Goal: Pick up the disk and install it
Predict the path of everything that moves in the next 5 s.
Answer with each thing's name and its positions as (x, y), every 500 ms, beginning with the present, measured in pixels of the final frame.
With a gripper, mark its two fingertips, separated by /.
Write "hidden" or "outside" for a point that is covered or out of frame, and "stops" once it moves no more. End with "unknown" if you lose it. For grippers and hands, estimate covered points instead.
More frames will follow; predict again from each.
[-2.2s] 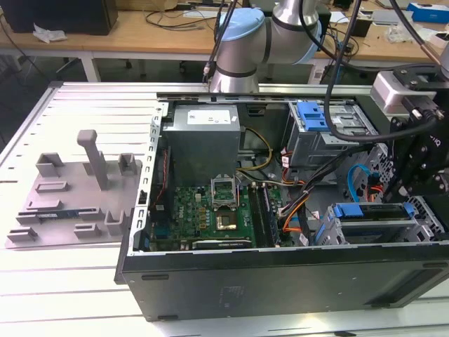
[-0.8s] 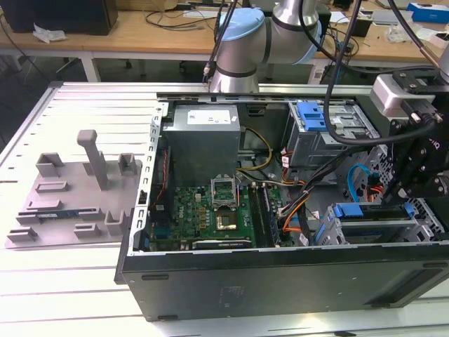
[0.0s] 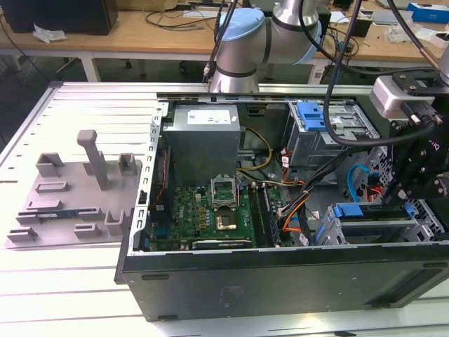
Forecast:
gripper: (398, 192)/(400, 196) (397, 193)/(399, 197) (395, 195)/(398, 199) (395, 196)/(397, 200) (394, 194)/(398, 202) (396, 184)/(405, 199) (399, 179)/(408, 194) stops

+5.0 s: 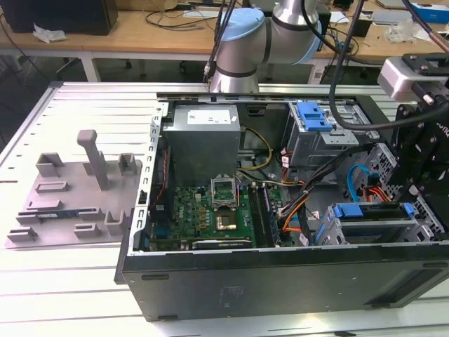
gripper: (399, 178)/(409, 193) (402, 169)/(412, 184) (393, 161)/(403, 174) (383, 160)/(392, 173) (380, 162)/(389, 175) (378, 164)/(386, 176) (379, 168)/(385, 177) (380, 170)/(386, 179) (379, 171)/(385, 180) (379, 171)/(384, 179) (380, 173)/(382, 176)

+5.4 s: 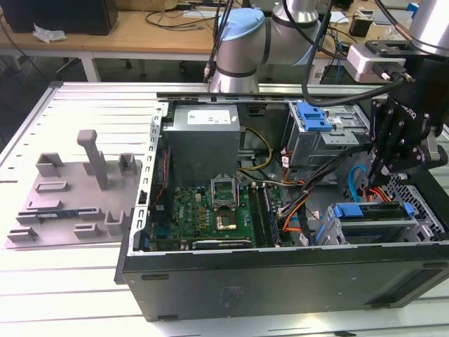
gripper: (381, 174)/(383, 177) (385, 181)/(387, 184) (386, 185)/(388, 188) (385, 186)/(387, 189) (386, 187)/(387, 190) (386, 188)/(388, 191) (387, 189)/(389, 193) stops

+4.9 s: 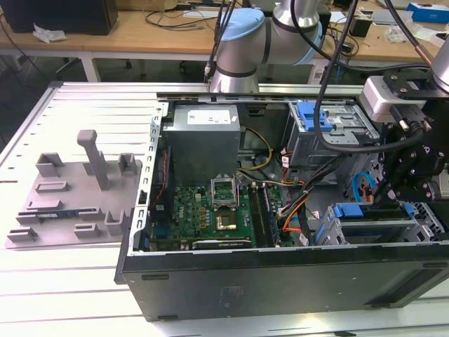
gripper: (388, 192)/(390, 195) (388, 192)/(390, 195) (387, 193)/(389, 196) (387, 193)/(389, 197) (387, 194)/(389, 198) (386, 194)/(388, 198) (385, 195)/(387, 199) (384, 196)/(386, 200) (384, 197)/(386, 200) (386, 189)/(390, 197) (392, 179)/(397, 187)

